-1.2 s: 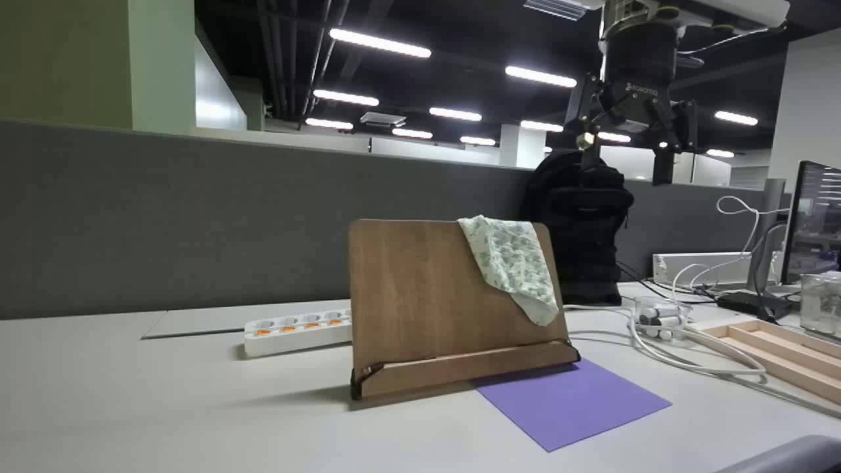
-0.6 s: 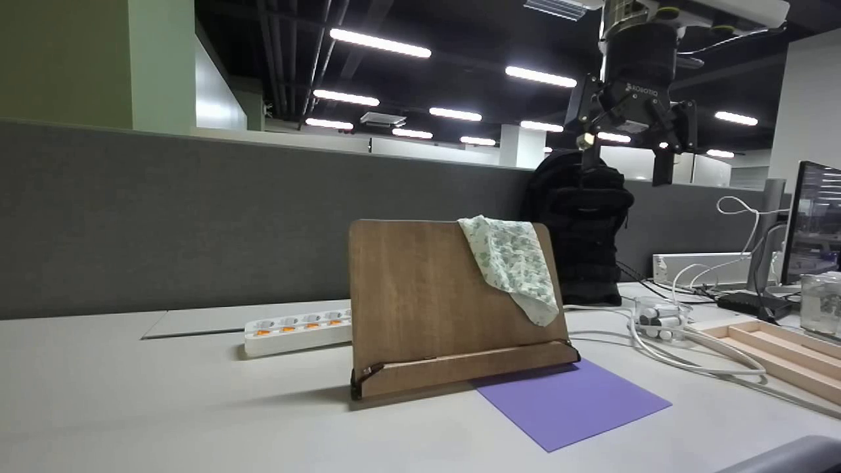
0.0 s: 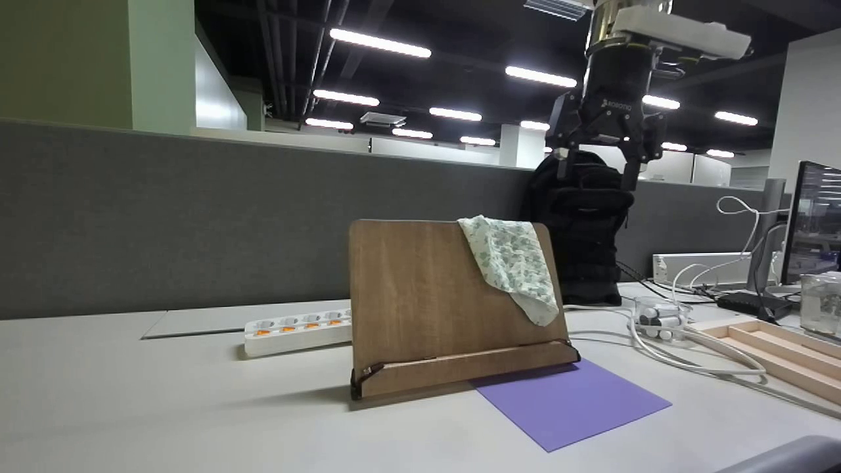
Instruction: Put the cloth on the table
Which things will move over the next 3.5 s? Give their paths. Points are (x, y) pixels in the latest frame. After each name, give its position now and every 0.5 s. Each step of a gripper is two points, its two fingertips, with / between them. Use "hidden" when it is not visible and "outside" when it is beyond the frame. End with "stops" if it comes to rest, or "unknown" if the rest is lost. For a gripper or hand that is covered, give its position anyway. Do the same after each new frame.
white cloth with green floral pattern: (511, 264) (511, 264) (511, 264) (511, 264) (509, 265) (506, 267) (504, 279) (512, 353)
black two-finger gripper: (562, 180)/(628, 191) (519, 189)/(576, 196) (484, 198)/(534, 202) (464, 211)/(508, 214) (460, 220)/(494, 221) (471, 220)/(490, 222) (486, 223)/(491, 225) (521, 242)/(526, 244)

